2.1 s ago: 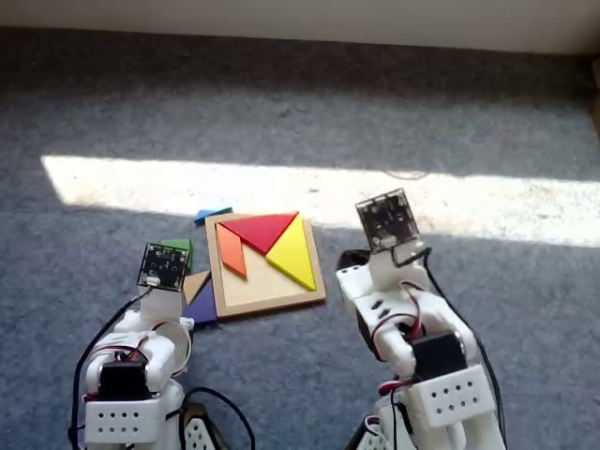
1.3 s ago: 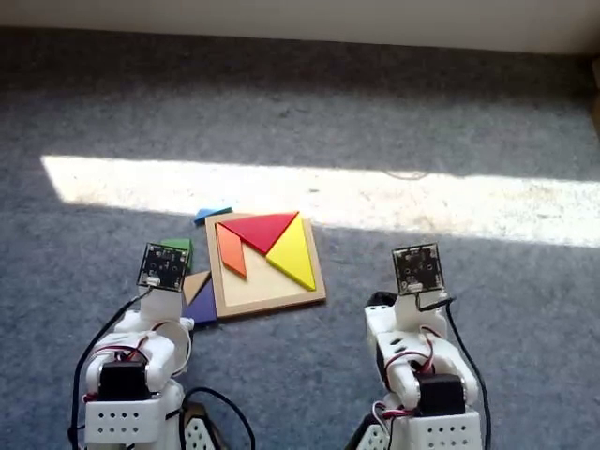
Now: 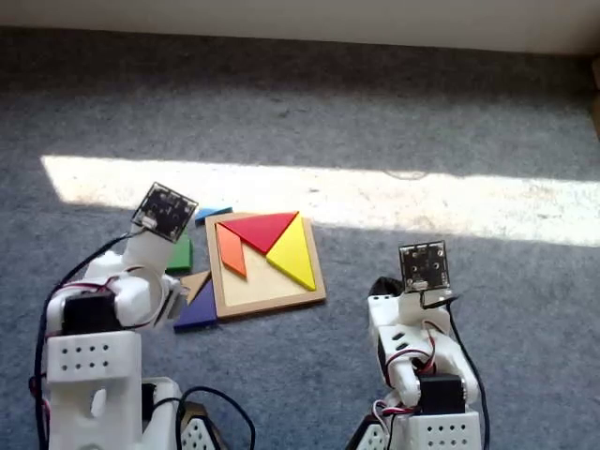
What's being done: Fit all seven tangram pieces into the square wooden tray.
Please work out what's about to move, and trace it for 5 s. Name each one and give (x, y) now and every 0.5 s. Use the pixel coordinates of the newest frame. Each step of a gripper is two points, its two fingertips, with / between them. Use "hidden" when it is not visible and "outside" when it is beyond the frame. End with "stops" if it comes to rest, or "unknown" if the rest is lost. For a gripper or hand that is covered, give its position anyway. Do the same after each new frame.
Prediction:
small blue triangle: (210, 215) (210, 215) (210, 215) (210, 215) (209, 209) (216, 192) (213, 194) (212, 197) (214, 197) (219, 195) (232, 188)
left gripper: (161, 301)/(181, 306) (170, 270)/(190, 274) (183, 264)/(204, 274) (195, 213)/(216, 222) (196, 203)/(225, 211) (191, 203)/(216, 209) (201, 200)/(222, 205) (205, 200)/(226, 203) (207, 200)/(227, 203) (213, 197)/(228, 201) (226, 190)/(241, 196)

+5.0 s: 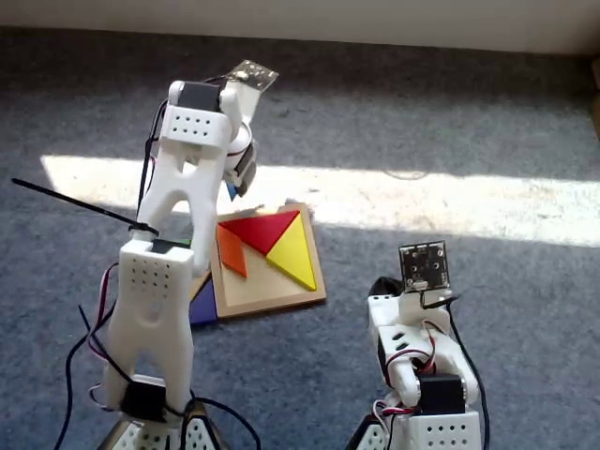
small blue triangle: (232, 188) (253, 240) hidden hidden (272, 286) (273, 286) (273, 286) (273, 286) (294, 287) stops
left gripper: (226, 190)/(241, 196) (247, 239)/(262, 246) (251, 280)/(262, 292) (270, 285)/(284, 306) (266, 276)/(283, 293) (247, 282)/(259, 291) (242, 288)/(252, 294) (252, 292)/(262, 298) (275, 296)/(283, 303) (261, 279)/(270, 286) (189, 288)/(202, 292)
right gripper: (382, 281)/(397, 283) (382, 281)/(397, 283) (397, 279)/(412, 283) stops

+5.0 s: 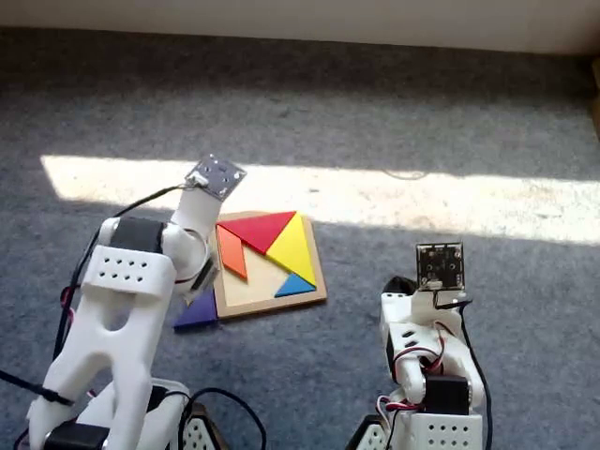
green square: hidden (175, 255) (175, 255) (172, 257) (170, 257) (157, 256) (227, 258) hidden hidden (265, 278) (264, 278)
left gripper: (189, 288)/(202, 292) (184, 314)/(205, 318) (166, 266)/(191, 269) (158, 255)/(197, 260) (157, 255)/(185, 261) (147, 250)/(175, 254) (217, 254)/(245, 263) (249, 272)/(276, 286) (254, 278)/(279, 292) (249, 274)/(279, 285) (244, 267)/(273, 276)

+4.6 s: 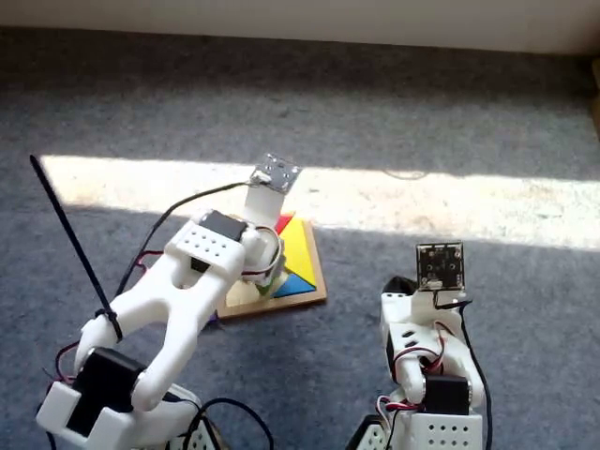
left gripper: (248, 274)/(278, 283) (243, 265)/(271, 274) (239, 263)/(265, 271) (245, 280)/(265, 288) (258, 283)/(278, 288) (253, 285)/(271, 289) (229, 285)/(248, 289) (237, 276)/(254, 281) (245, 277)/(261, 282) (236, 284)/(253, 287) (216, 285)/(234, 287)

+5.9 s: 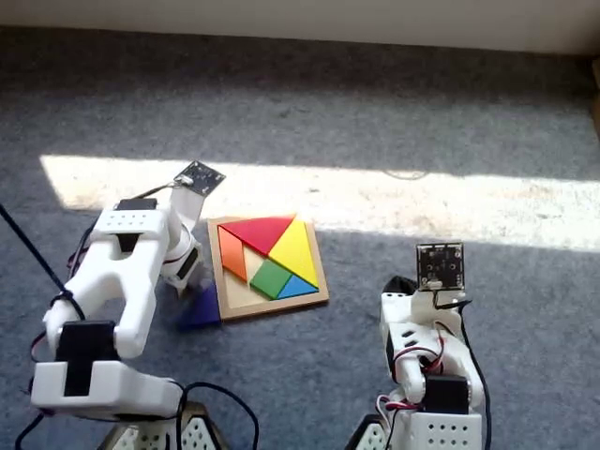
small tan triangle: (188, 283) (184, 272) (210, 260) (241, 254) (257, 256) (258, 252) (258, 251) (259, 249) (259, 248) (260, 246) (262, 240)
left gripper: (181, 289)/(199, 287) (175, 278)/(192, 277) (200, 262)/(208, 274) (228, 254)/(231, 268) (241, 253)/(244, 271) (229, 258)/(236, 275) (219, 268)/(231, 278) (215, 260)/(227, 267) (212, 265)/(224, 271) (221, 256)/(233, 262) (227, 243)/(238, 248)

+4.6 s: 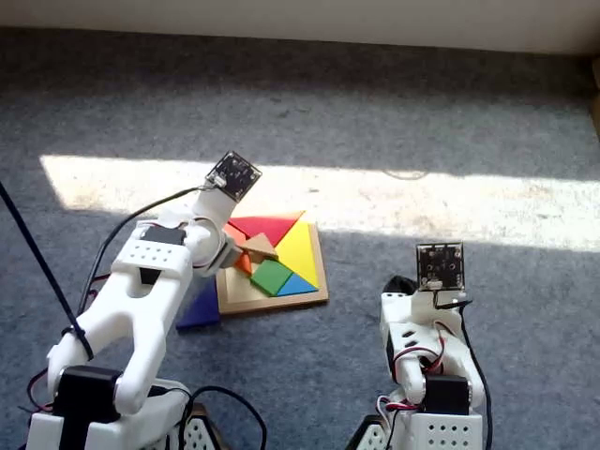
small tan triangle: (260, 246) (262, 240) (262, 241) (260, 244) (258, 248) (257, 253) (256, 258) stops
left gripper: (223, 254)/(234, 261) (227, 240)/(239, 245) (241, 233)/(253, 237) (260, 235)/(271, 239) (260, 237)/(271, 241) (259, 243)/(270, 247) (258, 248)/(269, 252) (253, 249)/(264, 253) (243, 241)/(255, 245) (219, 252)/(239, 258) (182, 312)/(217, 324)

